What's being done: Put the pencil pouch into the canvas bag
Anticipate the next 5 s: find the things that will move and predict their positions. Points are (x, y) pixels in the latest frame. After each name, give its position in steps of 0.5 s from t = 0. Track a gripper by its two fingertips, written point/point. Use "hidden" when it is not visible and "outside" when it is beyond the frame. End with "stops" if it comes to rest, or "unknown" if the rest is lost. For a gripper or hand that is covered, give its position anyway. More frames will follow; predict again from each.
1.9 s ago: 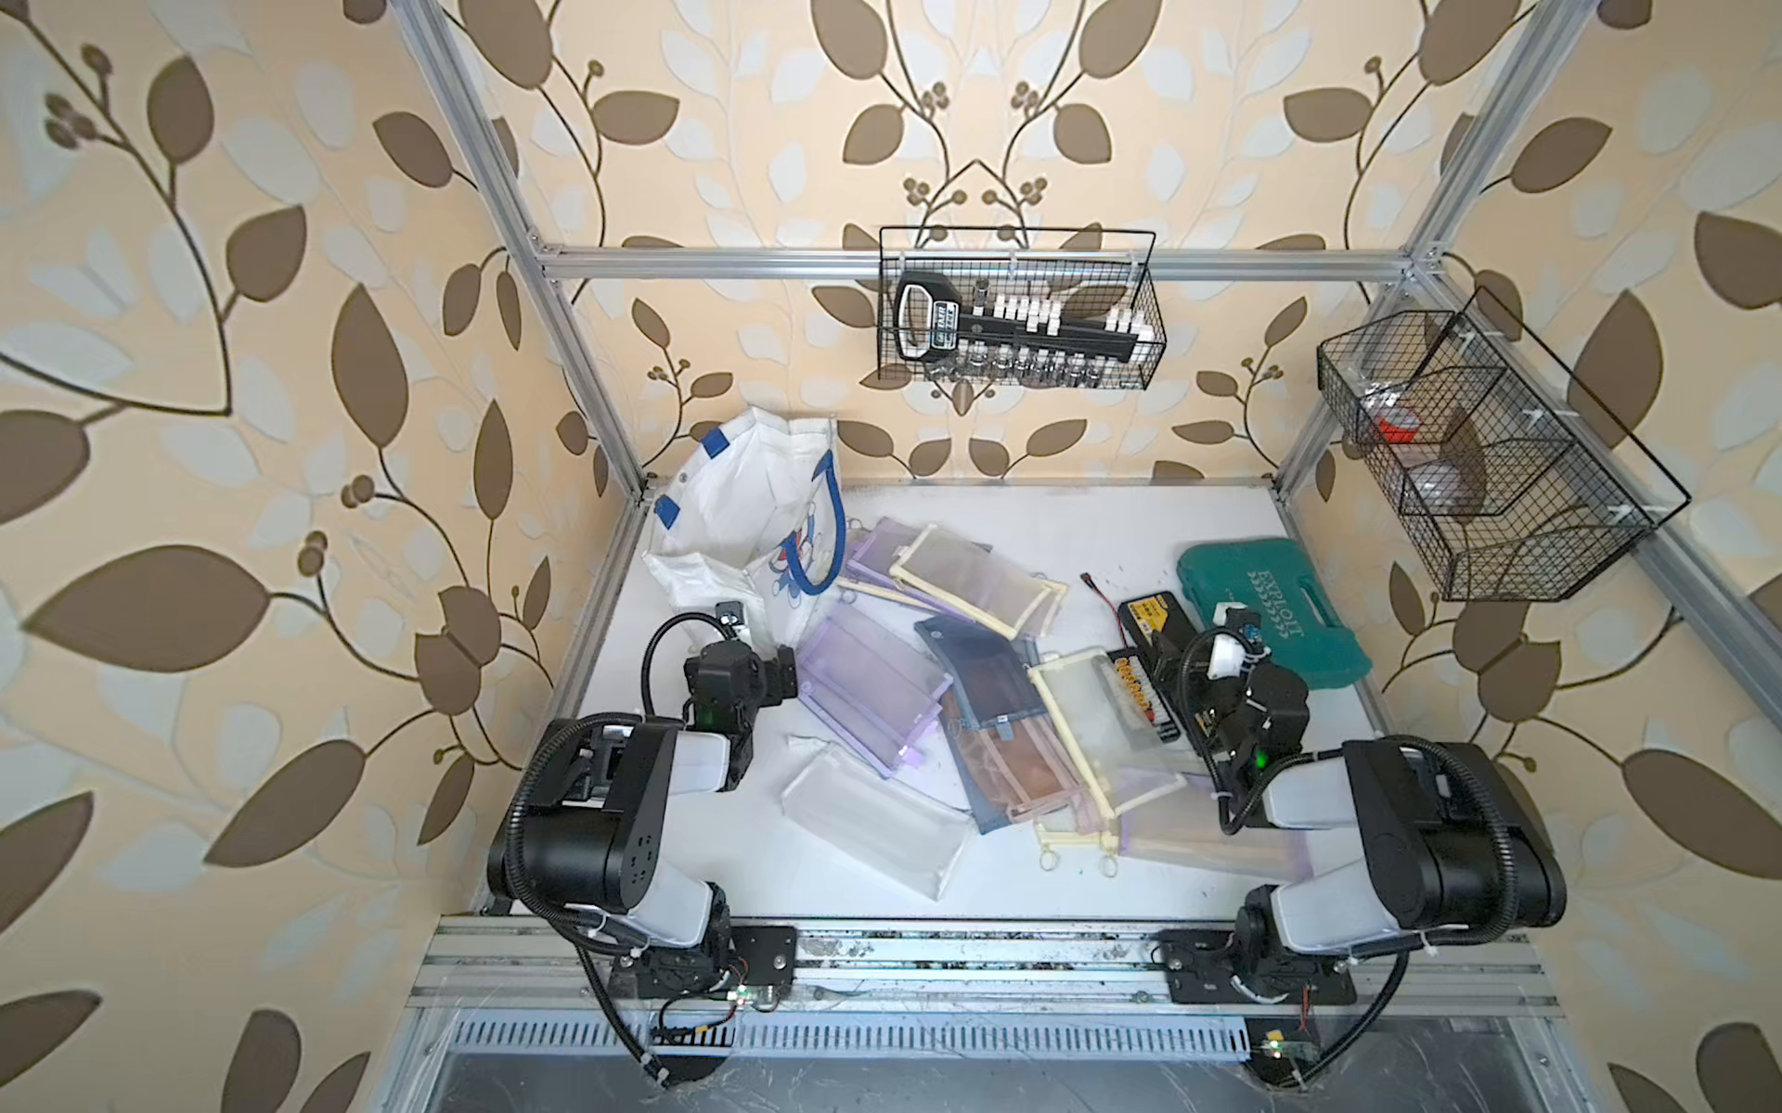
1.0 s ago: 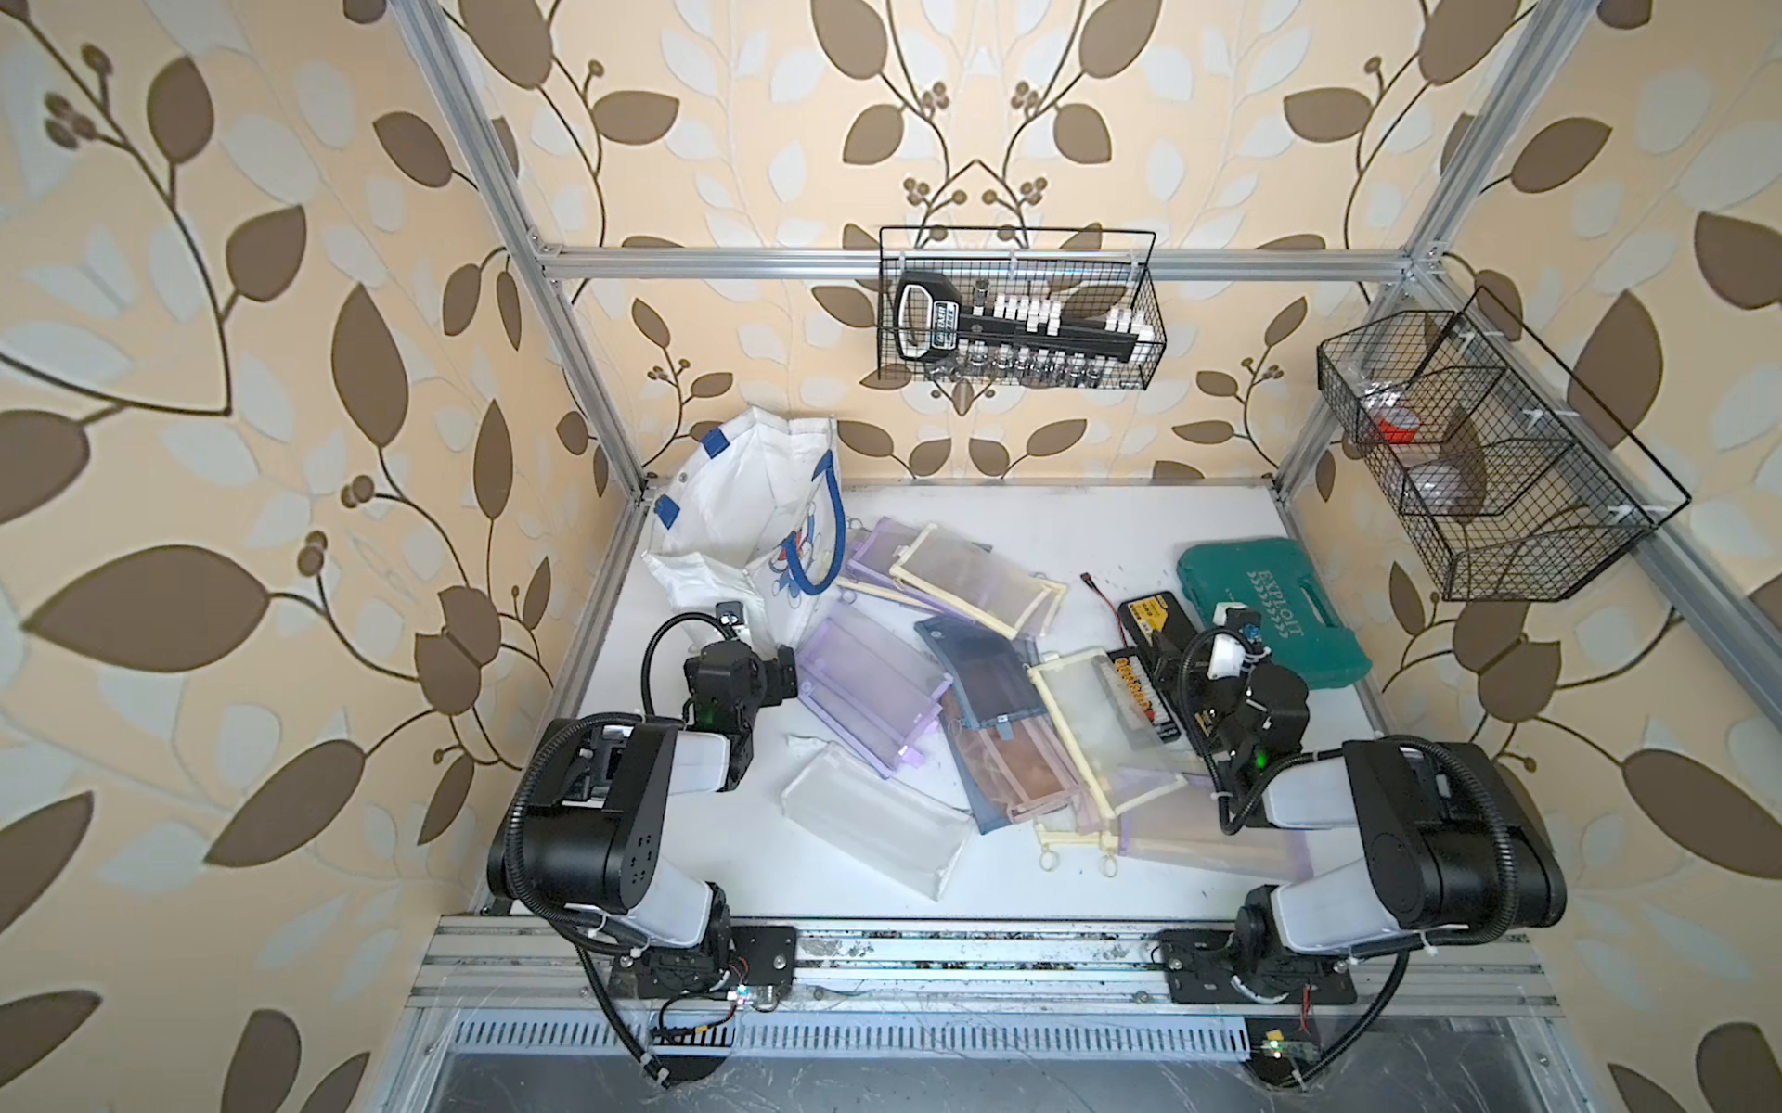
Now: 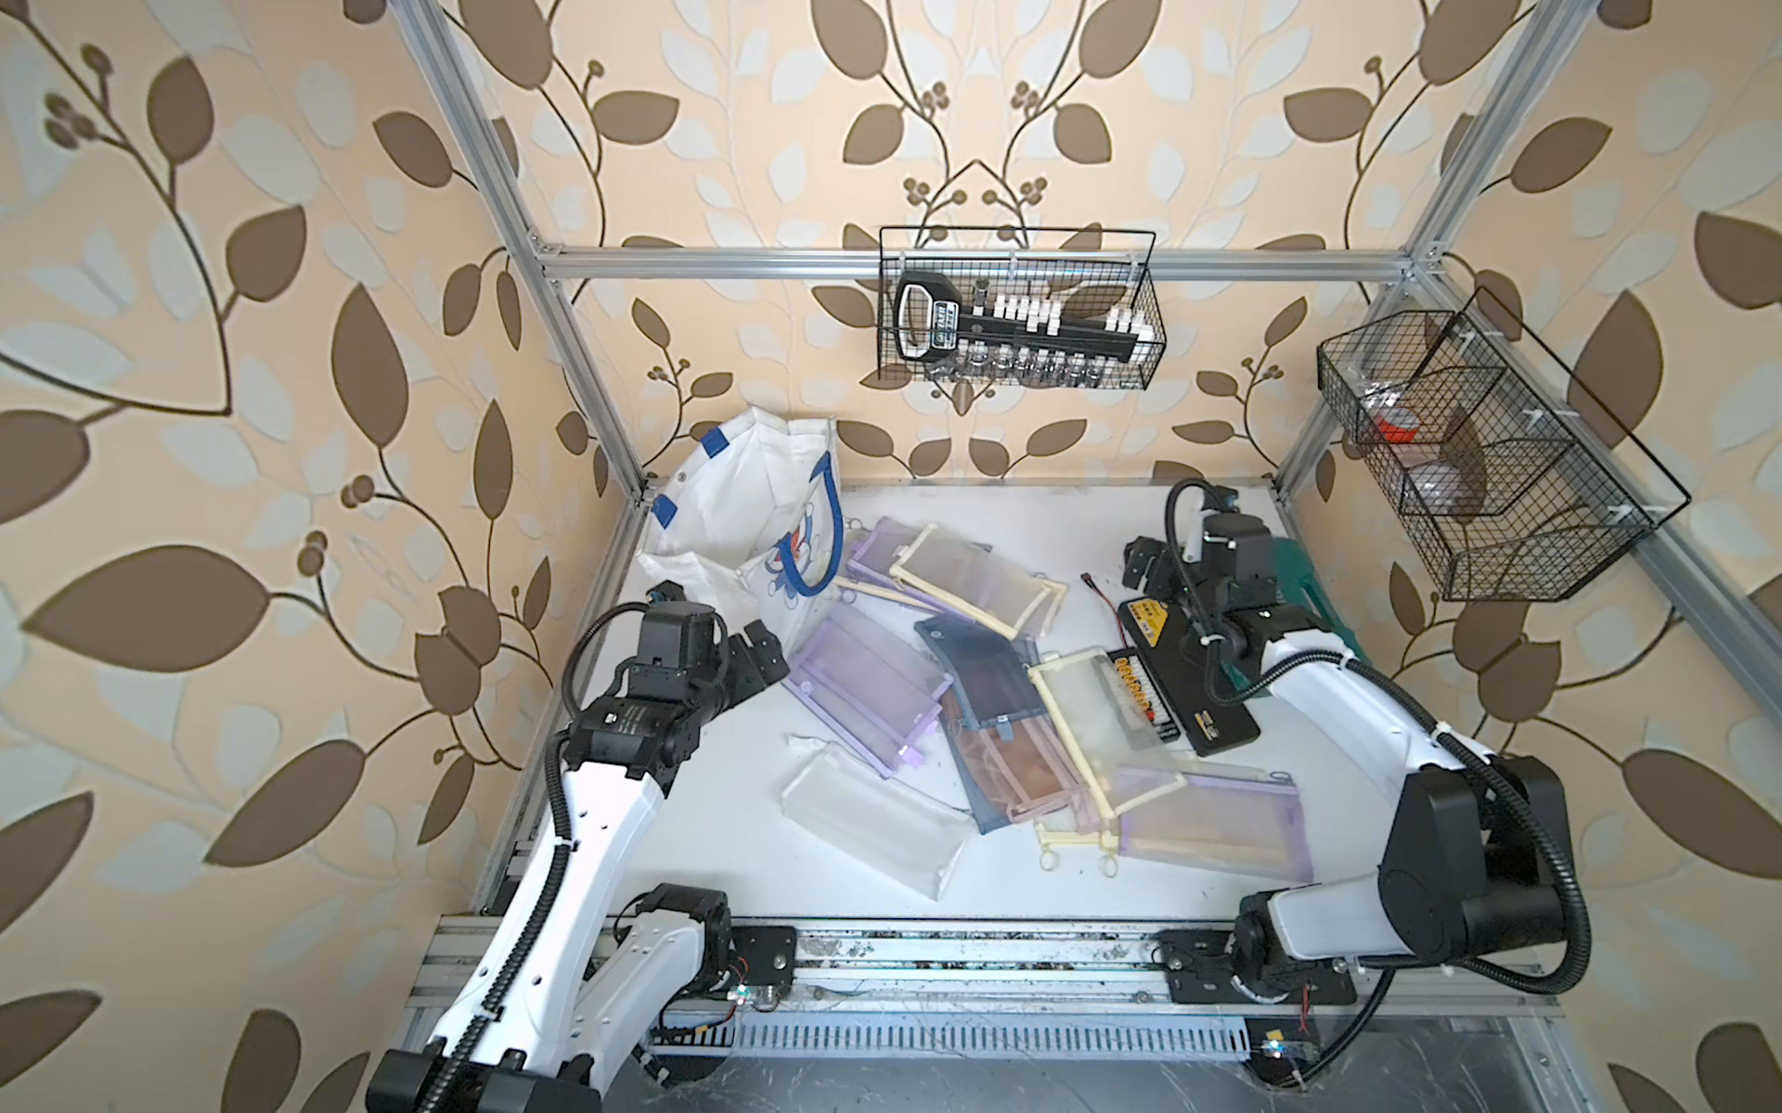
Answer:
white mesh pouch: (877, 821) (877, 821) (876, 821) (873, 821) (857, 737) (825, 515) (784, 454) (760, 479) (757, 502) stops
robot's left gripper: (714, 682)/(778, 646) (764, 839)/(815, 787) (806, 867)/(853, 816) (836, 818)/(837, 817) (820, 711)/(821, 711) (810, 489)/(810, 489) (756, 358)/(756, 358) (724, 460)/(724, 460) (734, 488)/(734, 488) (717, 515)/(765, 523) (714, 516)/(786, 515)
robot's right gripper: (1126, 551)/(1191, 567) (981, 680)/(1040, 672) (936, 746)/(986, 729) (932, 748)/(981, 732) (938, 678)/(985, 672) (966, 627)/(1014, 628) (973, 629)/(1022, 628) (972, 625)/(1021, 624) (967, 595)/(1016, 594) (972, 568)/(1023, 566) (978, 558)/(1029, 558)

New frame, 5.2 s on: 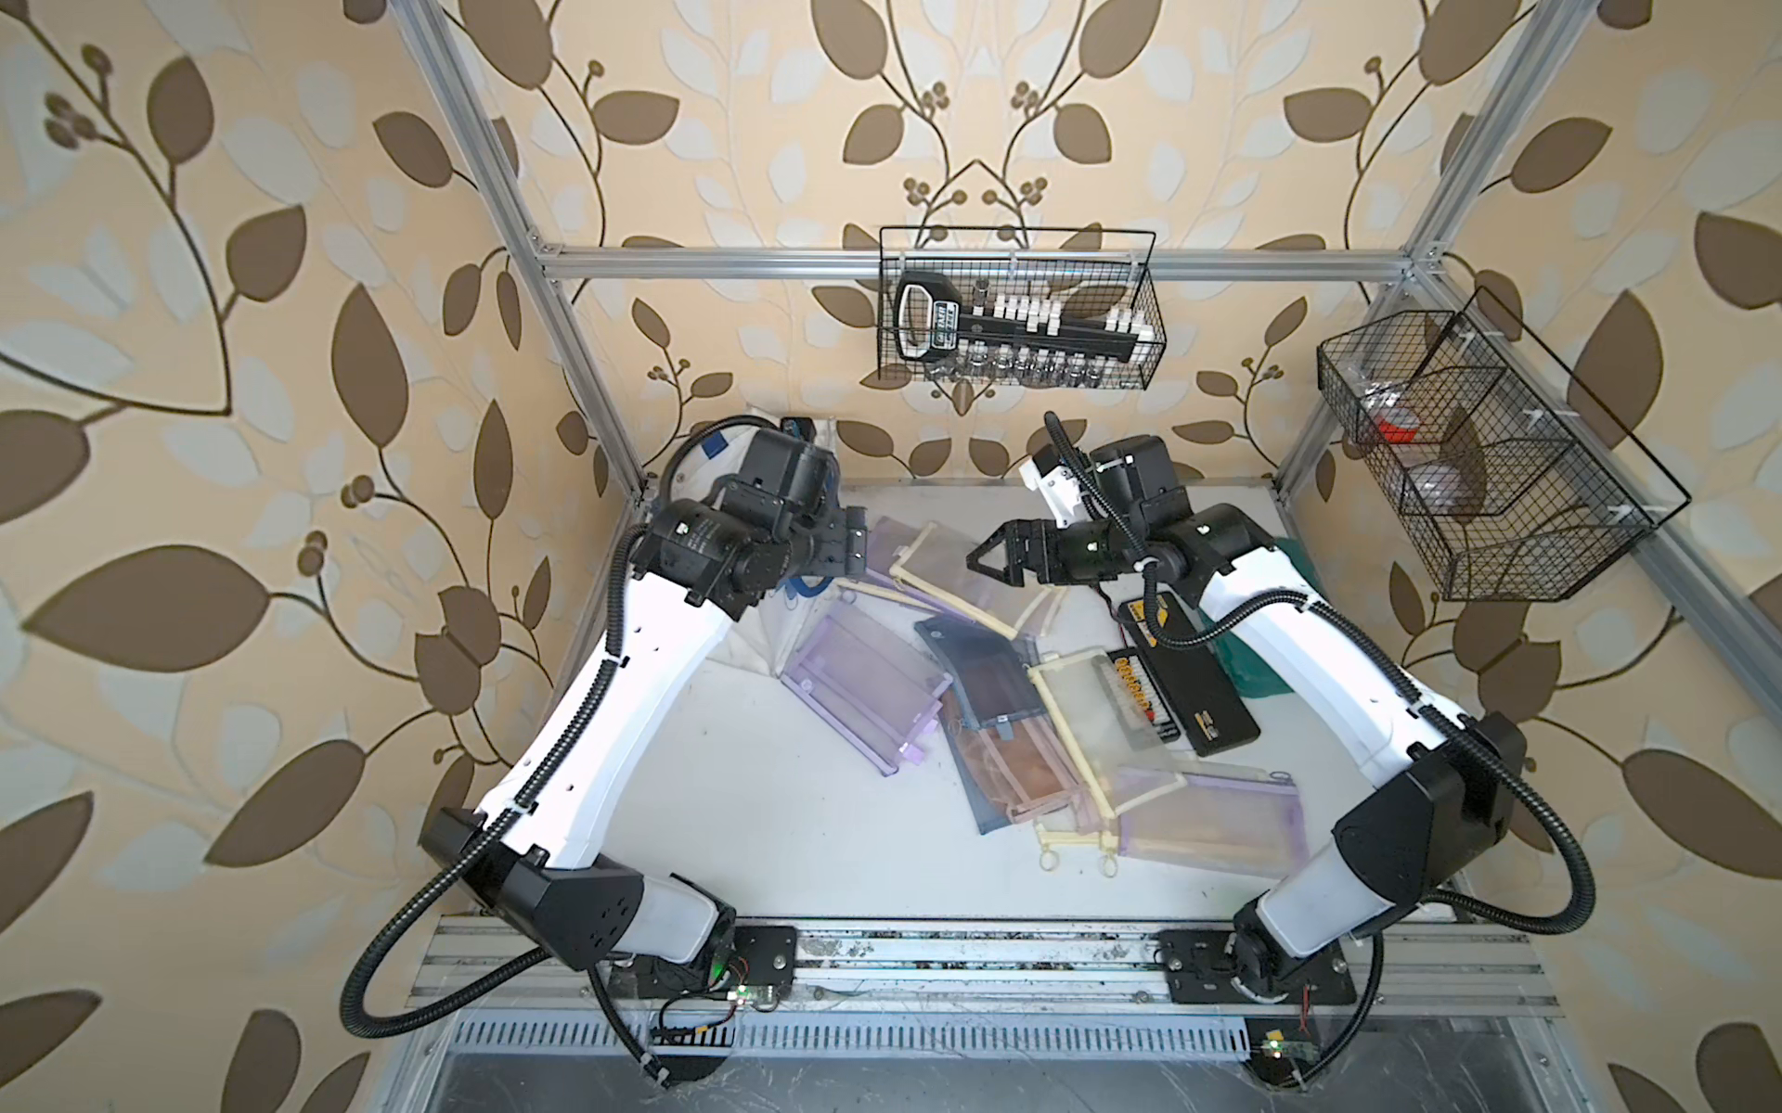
purple mesh pouch: (866, 682) (866, 682) (863, 687) (861, 692) (859, 697) (858, 701) (863, 698) (867, 695) (885, 668) (907, 613) (910, 617)
robot's left gripper: (781, 534)/(855, 537) (884, 701)/(951, 701) (882, 750)/(932, 731) (820, 787)/(859, 754) (819, 777)/(851, 745) (828, 769)/(853, 744) (839, 765)/(857, 745) (845, 764)/(858, 751) (837, 743)/(874, 715) (869, 654)/(908, 631) (893, 618)/(908, 610)
robot's right gripper: (970, 562)/(1020, 563) (977, 621)/(1026, 625) (969, 650)/(1015, 653) (889, 673)/(929, 668) (871, 687)/(908, 678) (866, 675)/(904, 663) (858, 707)/(885, 701) (872, 717)/(882, 715) (913, 657)/(915, 656) (923, 625)/(924, 625) (927, 631)/(927, 631)

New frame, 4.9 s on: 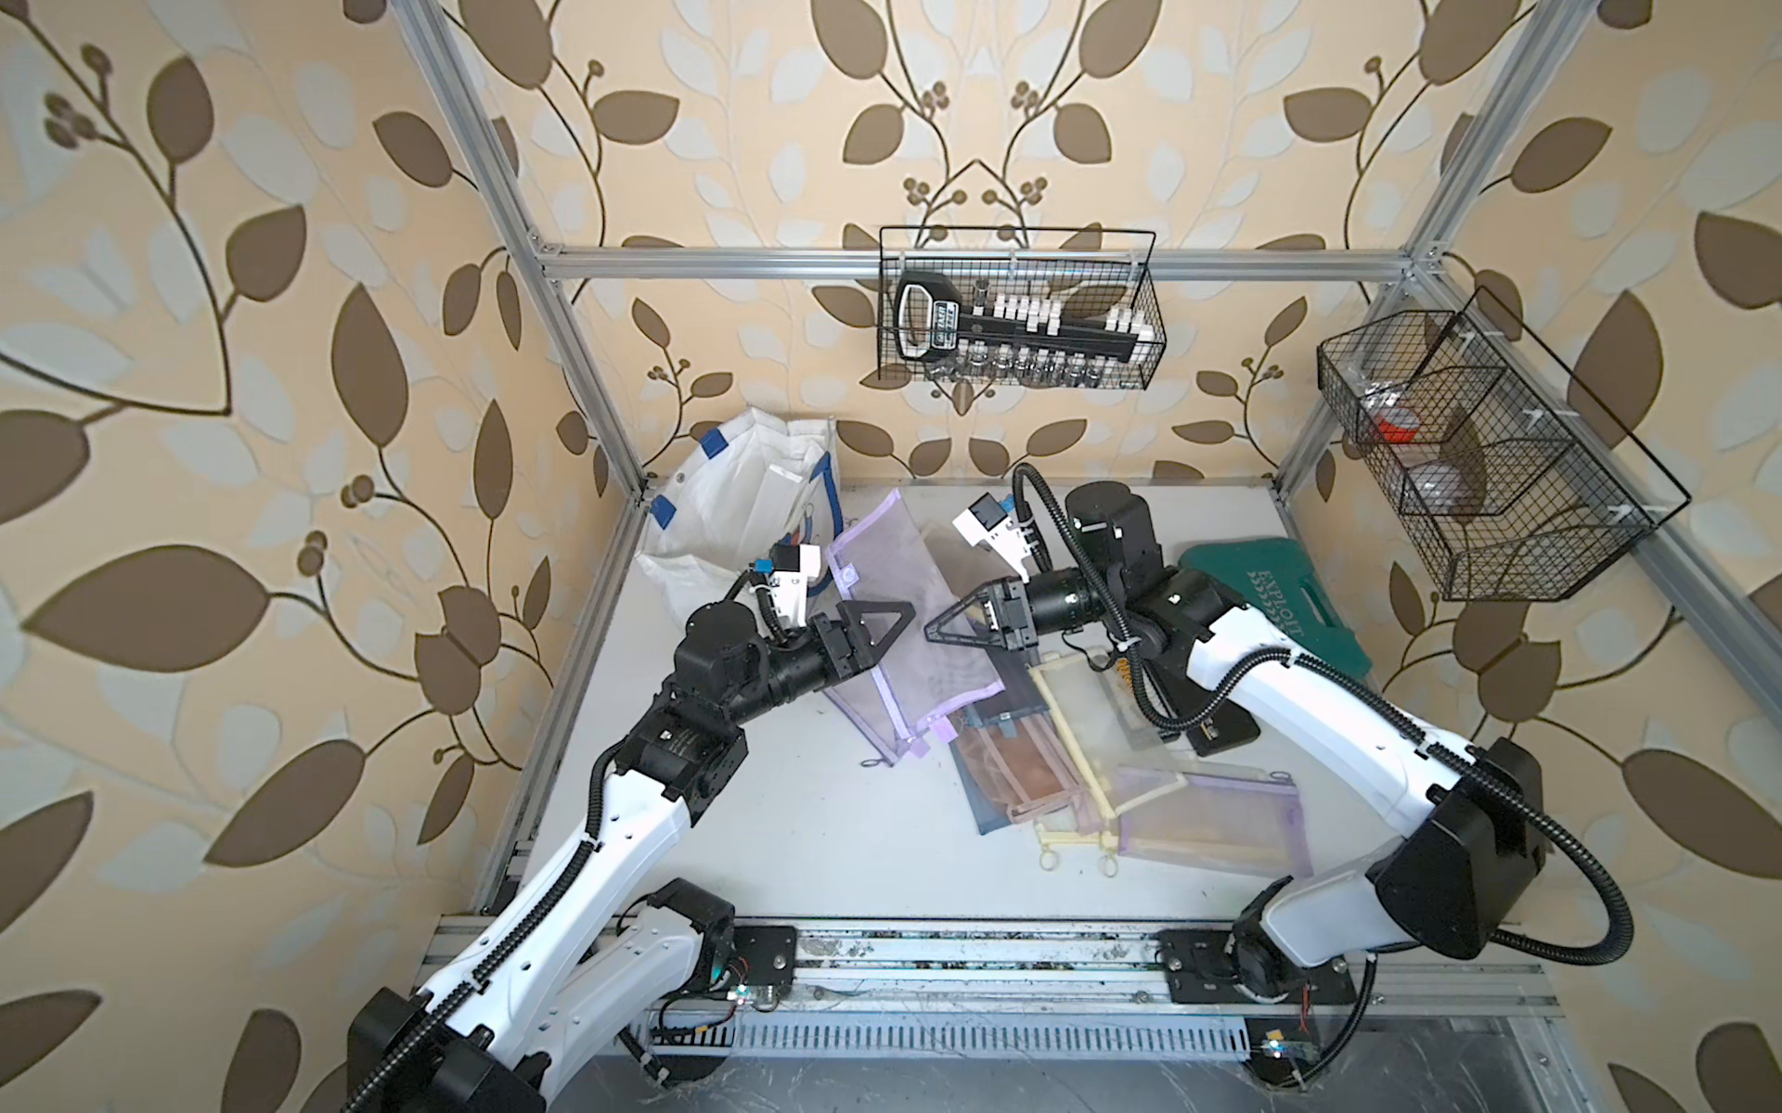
purple mesh pouch: (913, 618) (899, 615) (813, 539) (744, 483) (746, 504) stops
robot's left gripper: (887, 623)/(911, 609) (880, 608)/(880, 608) (791, 477)/(792, 477) (733, 426)/(733, 426) (743, 491)/(743, 491) (740, 522)/(749, 526) (730, 507)/(787, 515) (829, 671)/(891, 674) (848, 779)/(903, 764) (847, 780)/(894, 756) (835, 767)/(872, 738)
robot's right gripper: (927, 632)/(927, 632) (946, 609)/(958, 611) (962, 590)/(1005, 588) (972, 597)/(1018, 593) (971, 597)/(1016, 593) (968, 599)/(1014, 596) (961, 595)/(1007, 592) (900, 648)/(946, 645) (880, 662)/(924, 662) (882, 660)/(925, 661) (879, 672)/(914, 671)

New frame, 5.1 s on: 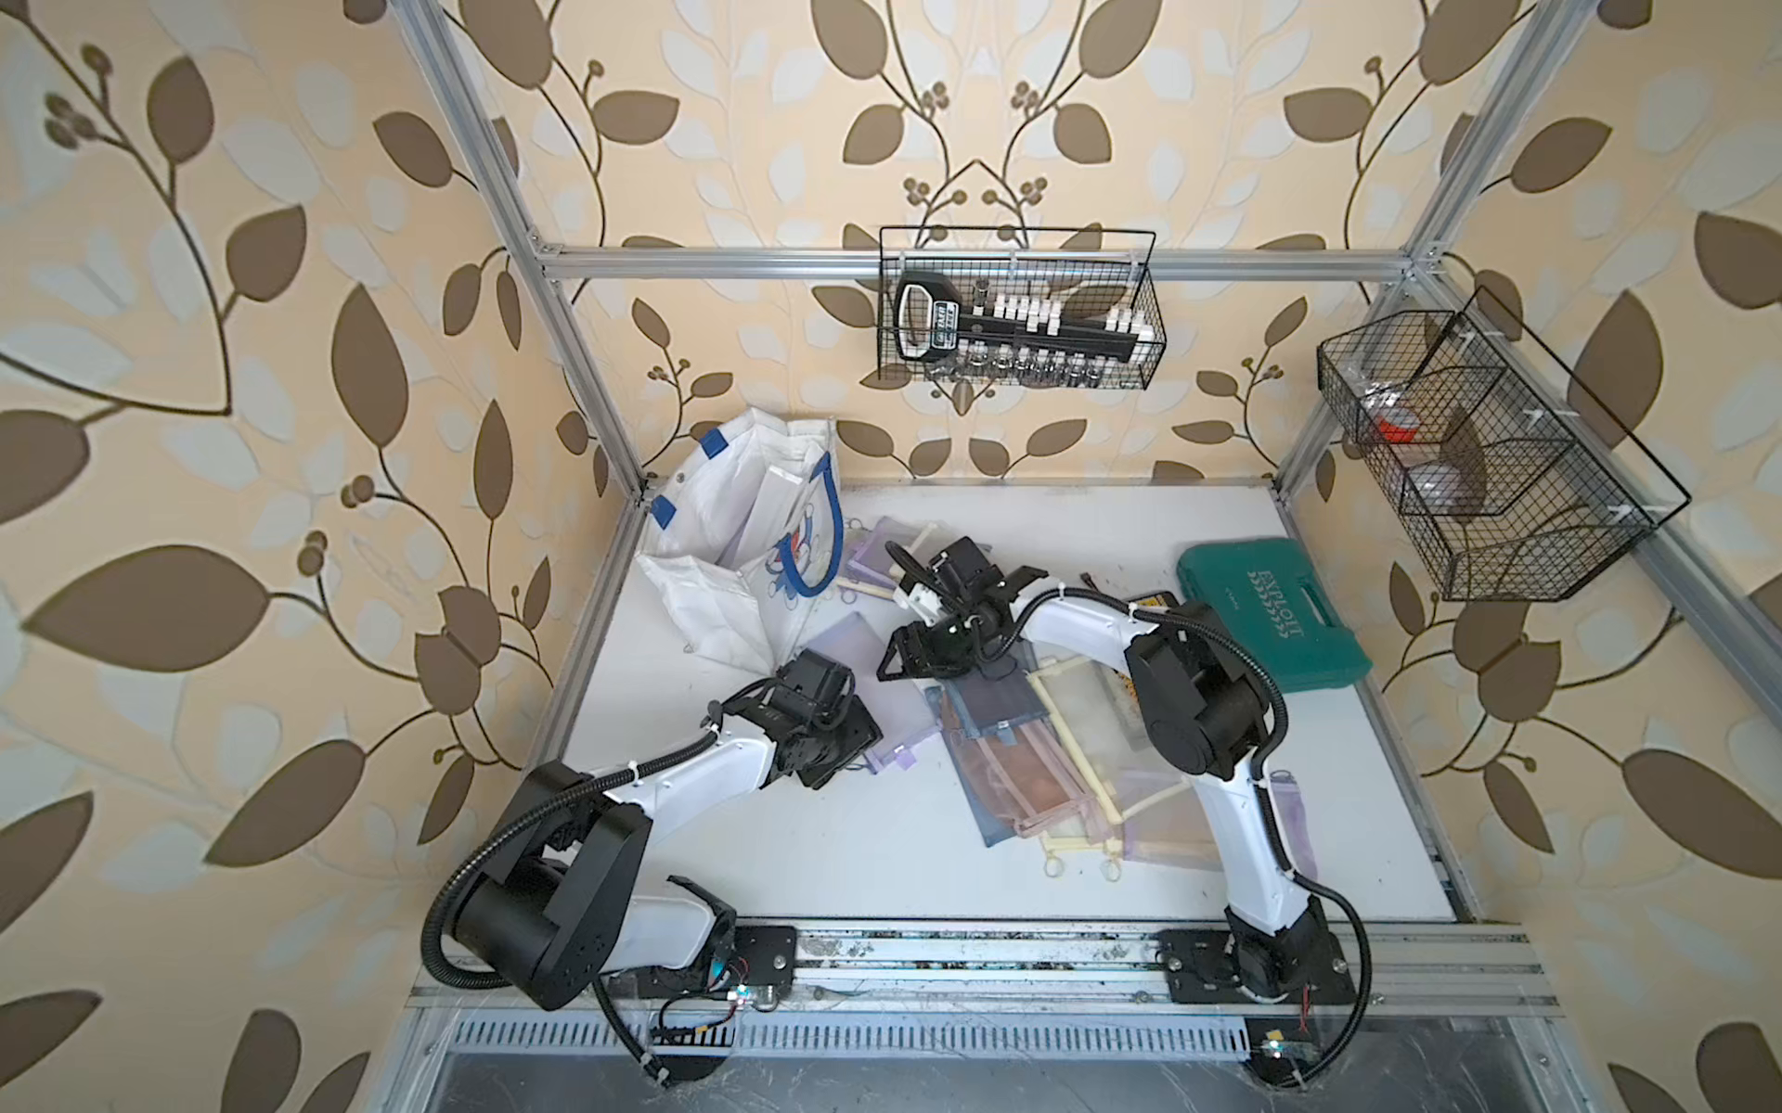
purple mesh pouch: (874, 687) (895, 682) (915, 684) (938, 638) (945, 630) (901, 583) (809, 494) (747, 486) (751, 502) stops
robot's left gripper: (841, 759)/(876, 730) (869, 725)/(884, 711) (867, 739)/(872, 735) (862, 712)/(907, 684) (902, 629)/(934, 613) (906, 600)/(907, 600) (804, 453)/(805, 453) (745, 406)/(745, 406) (768, 472)/(769, 472) (723, 477)/(767, 489) (767, 502)/(835, 511)
robot's right gripper: (880, 676)/(914, 675) (884, 693)/(909, 693) (904, 700)/(908, 700) (928, 635)/(930, 635) (944, 659)/(944, 658) (939, 653)/(946, 642) (979, 593)/(1022, 589) (990, 602)/(1037, 597) (990, 602)/(1037, 597) (989, 600)/(1036, 597) (995, 623)/(1045, 622)

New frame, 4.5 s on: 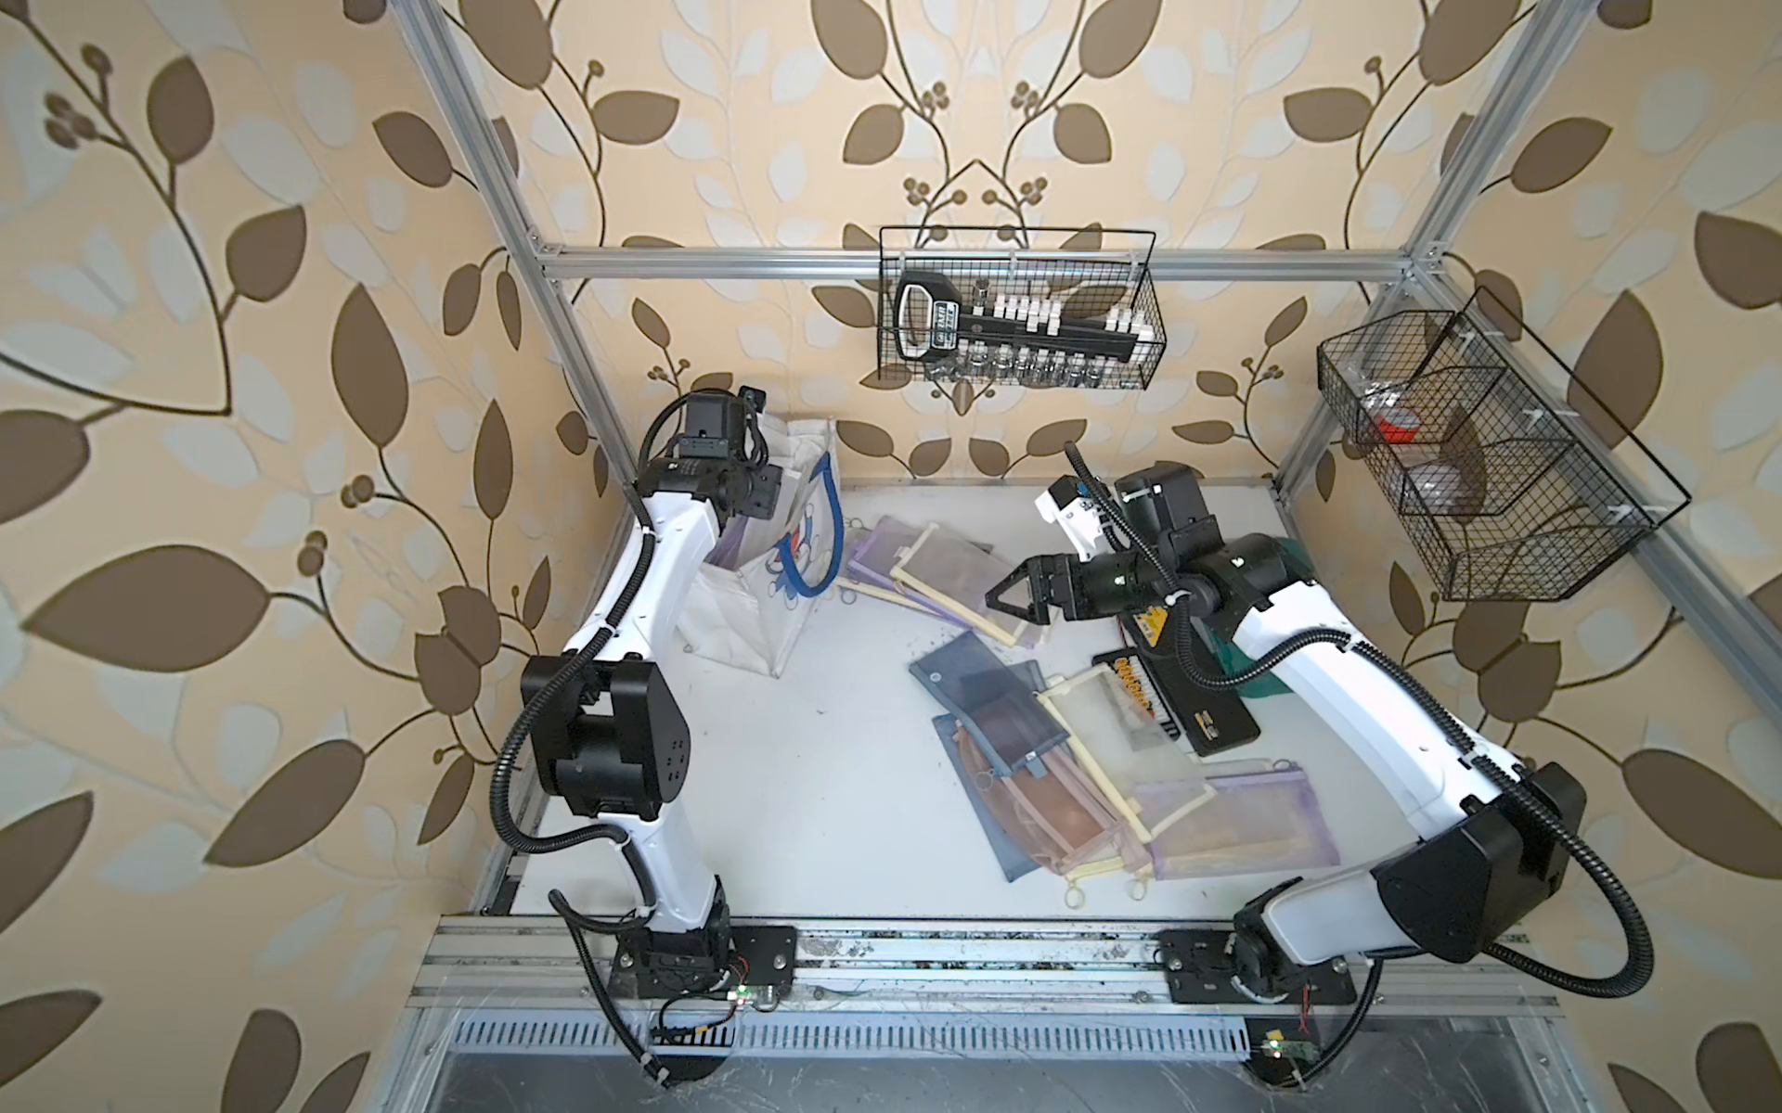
blue-gray mesh pouch: (988, 701) (988, 701) (988, 701) (989, 701) (990, 703) (979, 705) (956, 700) (892, 592) (803, 429) (743, 473) (735, 509)
robot's left gripper: (722, 475)/(770, 488) (778, 513)/(847, 523) (908, 729)/(965, 729) (922, 740)/(969, 716) (940, 725)/(970, 701) (945, 712)/(958, 701) (936, 703)/(937, 703) (914, 617)/(914, 617) (801, 416)/(802, 416) (744, 425)/(745, 425) (732, 502)/(733, 502)
robot's right gripper: (989, 599)/(1036, 596) (997, 628)/(1047, 628) (1027, 690)/(1079, 701) (1017, 702)/(1063, 712) (1006, 712)/(1035, 716) (1001, 713)/(1018, 714) (989, 723)/(1004, 723) (973, 665)/(1011, 662) (977, 625)/(1028, 618) (982, 622)/(1033, 615) (986, 612)/(1037, 608)

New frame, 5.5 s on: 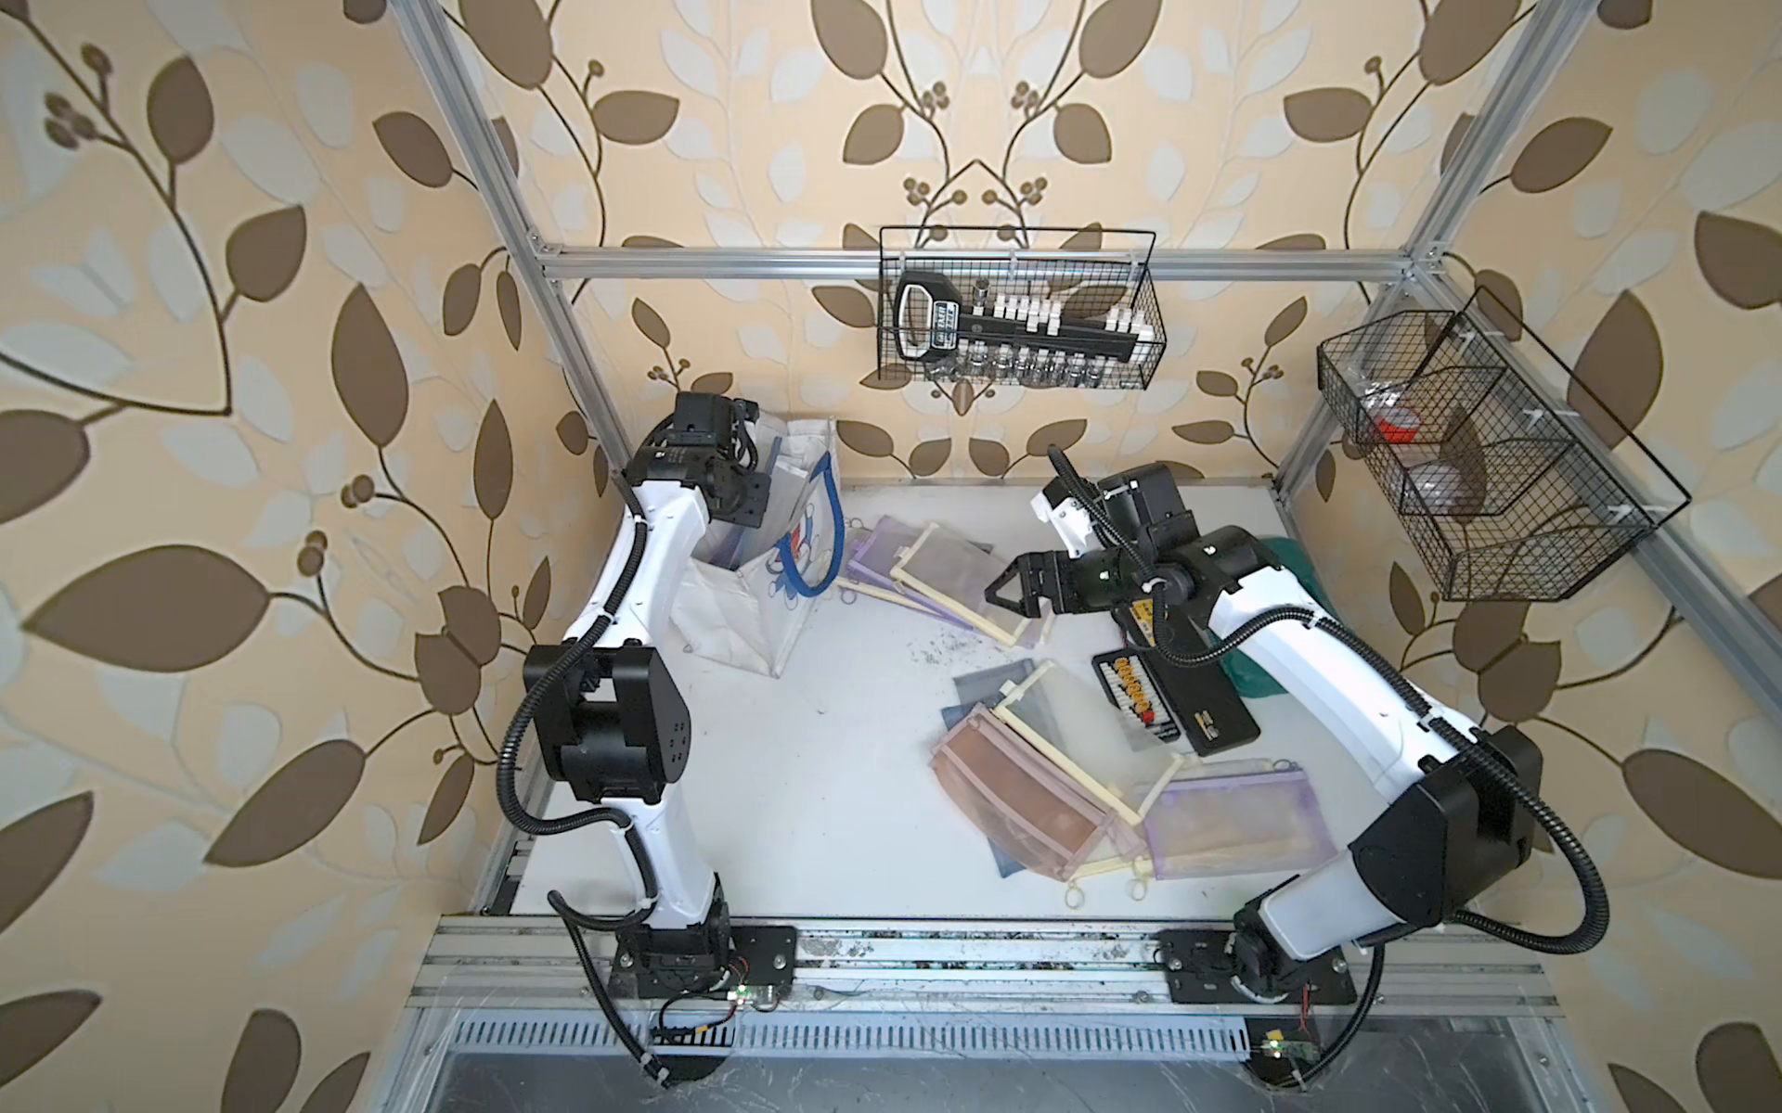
pink mesh pouch: (1022, 793) (1022, 793) (1022, 793) (1022, 793) (1022, 793) (1022, 793) (1022, 793) (999, 742) (961, 657) (902, 578) (810, 507)
robot's left gripper: (725, 495)/(759, 503) (717, 452)/(753, 454) (763, 491)/(785, 488) (753, 503)/(789, 498) (777, 501)/(837, 500) (899, 772)/(950, 772) (934, 795)/(983, 778) (959, 772)/(975, 764) (946, 705)/(946, 705) (858, 500)/(858, 500) (755, 381)/(756, 381)
robot's right gripper: (989, 595)/(1040, 592) (995, 597)/(1046, 596) (1008, 593)/(1059, 593) (1011, 596)/(1062, 597) (1036, 635)/(1087, 647) (1043, 709)/(1096, 722) (1017, 765)/(1065, 775) (1008, 762)/(1045, 773) (996, 724)/(1036, 732) (990, 635)/(1036, 636) (994, 636)/(1042, 637)

